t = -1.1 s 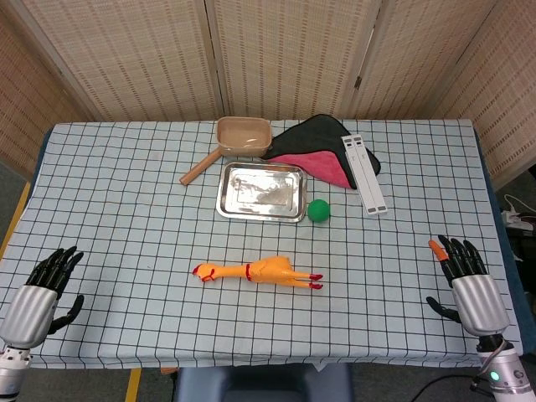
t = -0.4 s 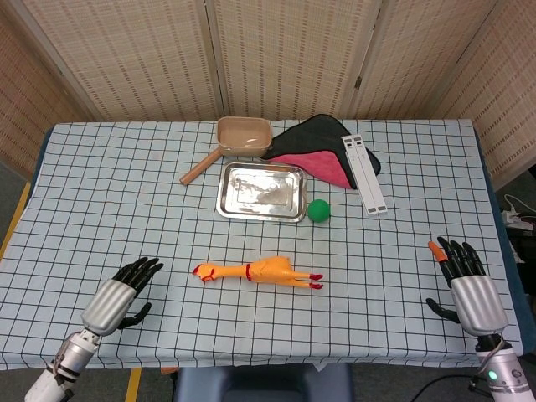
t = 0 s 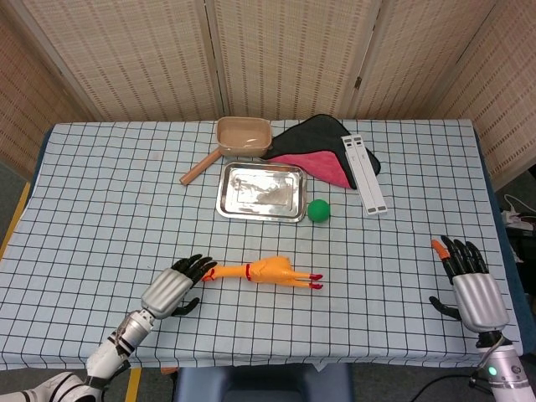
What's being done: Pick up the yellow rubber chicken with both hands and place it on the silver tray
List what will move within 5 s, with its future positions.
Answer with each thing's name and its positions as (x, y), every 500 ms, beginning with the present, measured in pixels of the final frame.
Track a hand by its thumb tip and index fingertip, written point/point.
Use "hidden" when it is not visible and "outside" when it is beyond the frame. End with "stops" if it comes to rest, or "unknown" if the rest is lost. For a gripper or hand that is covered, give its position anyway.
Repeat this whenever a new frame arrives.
left robot hand: (198, 299)/(216, 263) (224, 290)/(244, 257) (238, 280)/(250, 263) (235, 270)/(250, 258) (228, 268)/(243, 255) (228, 269)/(243, 257) (227, 269)/(243, 256) (229, 270)/(245, 257) (229, 271)/(243, 260) (225, 268)/(239, 258) (224, 267)/(238, 257)
right robot hand: (430, 298)/(433, 241) (437, 296)/(441, 238) (443, 295)/(447, 238) (441, 297)/(444, 240) (393, 302)/(389, 242) (316, 302)/(303, 243) (265, 292)/(254, 248) (261, 285)/(255, 254) (266, 289)/(260, 257) (267, 299)/(252, 243) (260, 285)/(249, 254)

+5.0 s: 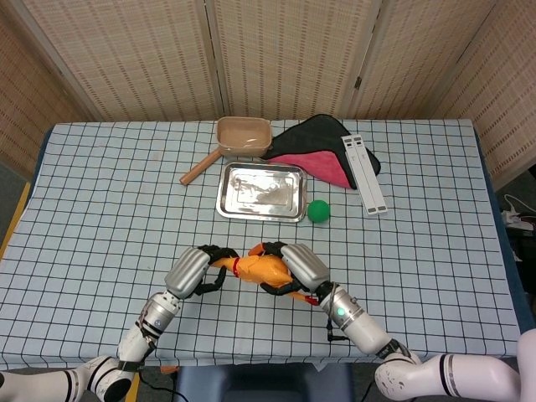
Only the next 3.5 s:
yellow rubber chicken: (251, 270) (254, 273) (243, 254) (255, 220) (264, 204) (265, 200) (265, 207) (265, 207)
left robot hand: (224, 267)/(238, 257) (224, 267)/(237, 258) (212, 250)/(223, 240) (225, 218)/(234, 209) (239, 203)/(246, 195) (241, 192)/(243, 160) (237, 186)/(240, 151) (175, 241)/(182, 202)
right robot hand: (260, 285)/(249, 254) (267, 292)/(253, 258) (289, 295)/(273, 228) (351, 293)/(342, 226) (373, 293)/(365, 228) (380, 295)/(372, 230) (375, 301)/(365, 235) (388, 310)/(374, 250)

